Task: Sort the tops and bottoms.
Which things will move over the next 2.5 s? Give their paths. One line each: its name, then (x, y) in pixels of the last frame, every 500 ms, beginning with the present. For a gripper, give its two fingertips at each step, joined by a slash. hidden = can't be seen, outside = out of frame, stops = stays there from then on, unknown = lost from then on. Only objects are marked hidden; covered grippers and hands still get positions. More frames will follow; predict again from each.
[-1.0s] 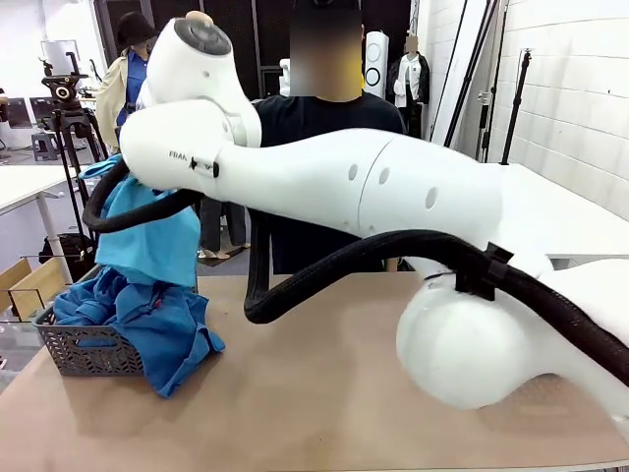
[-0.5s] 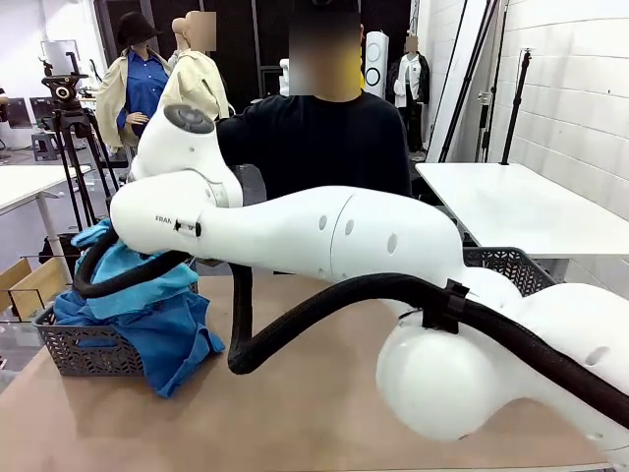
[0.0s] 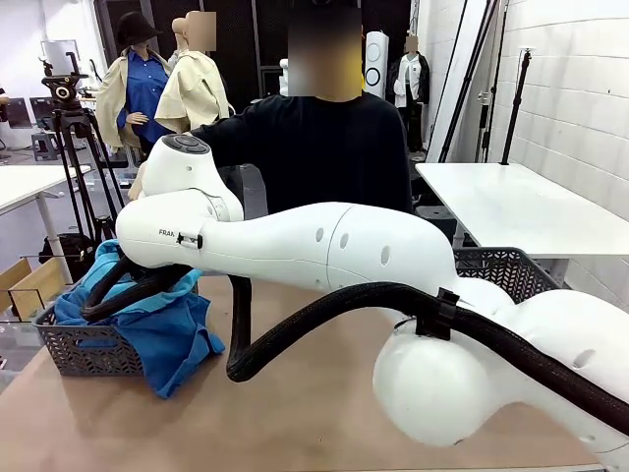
robot's right gripper: (140, 291)/(137, 288) (140, 292)/(134, 287) (142, 286)/(116, 268) (157, 256)/(115, 233) (279, 216)/(231, 218) (322, 146)/(274, 144)

